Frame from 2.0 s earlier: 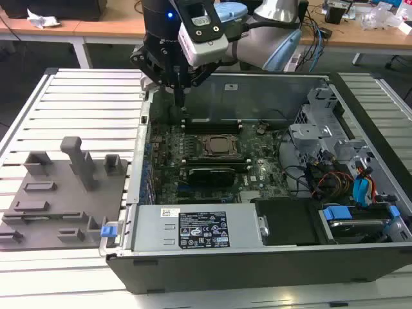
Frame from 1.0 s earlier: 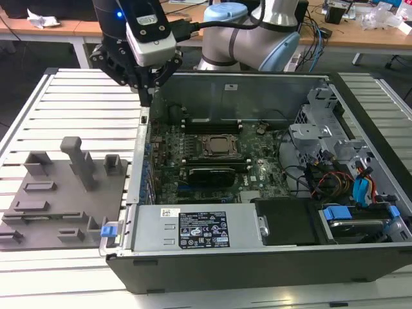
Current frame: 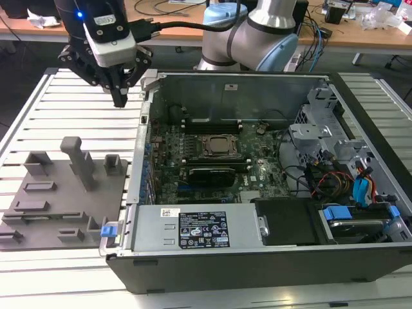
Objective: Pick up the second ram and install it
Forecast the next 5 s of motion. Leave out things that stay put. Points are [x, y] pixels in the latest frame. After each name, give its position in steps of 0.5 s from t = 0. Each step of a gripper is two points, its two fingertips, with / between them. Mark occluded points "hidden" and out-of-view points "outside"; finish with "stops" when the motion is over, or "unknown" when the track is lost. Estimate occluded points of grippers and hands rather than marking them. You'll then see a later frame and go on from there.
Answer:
black robot gripper: [117, 107]/[122, 107] [103, 107]/[108, 107] [90, 107]/[95, 107] [79, 107]/[84, 107] [68, 108]/[73, 108] [60, 108]/[65, 108] [53, 108]/[58, 108] [42, 109]/[47, 109] [32, 114]/[37, 114] [23, 123]/[28, 123] [14, 131]/[19, 131]

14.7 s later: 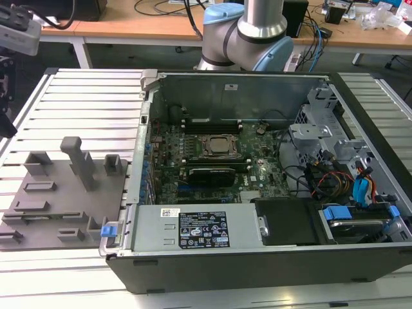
black robot gripper: [10, 136]/[15, 132] [11, 136]/[15, 132] [11, 136]/[15, 132] [11, 137]/[16, 130] [10, 138]/[17, 130] [10, 141]/[17, 131] [9, 144]/[18, 133] [9, 146]/[19, 134] [10, 149]/[20, 137] [12, 152]/[21, 139] [13, 154]/[22, 142]

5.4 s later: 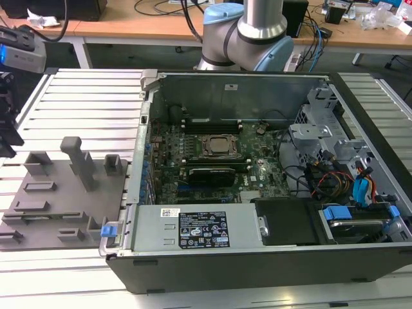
black robot gripper: [14, 155]/[23, 144] [15, 157]/[24, 146] [17, 160]/[25, 148] [17, 161]/[26, 149] [18, 163]/[26, 151] [19, 165]/[27, 153] [20, 167]/[28, 154] [20, 168]/[28, 156] [21, 170]/[29, 158] [22, 172]/[30, 160] [23, 174]/[31, 162]

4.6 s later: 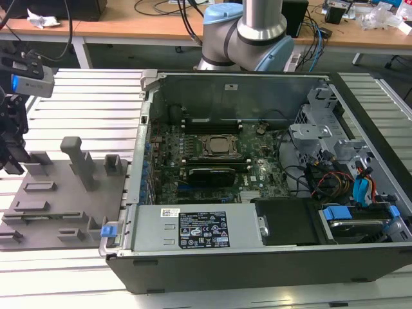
black robot gripper: [23, 172]/[30, 160] [23, 174]/[31, 163] [24, 177]/[32, 166] [25, 181]/[32, 169] [26, 185]/[33, 172] [27, 186]/[34, 173] [28, 187]/[35, 175] [29, 188]/[36, 176] [30, 190]/[37, 178] [32, 192]/[39, 180] [33, 194]/[40, 182]

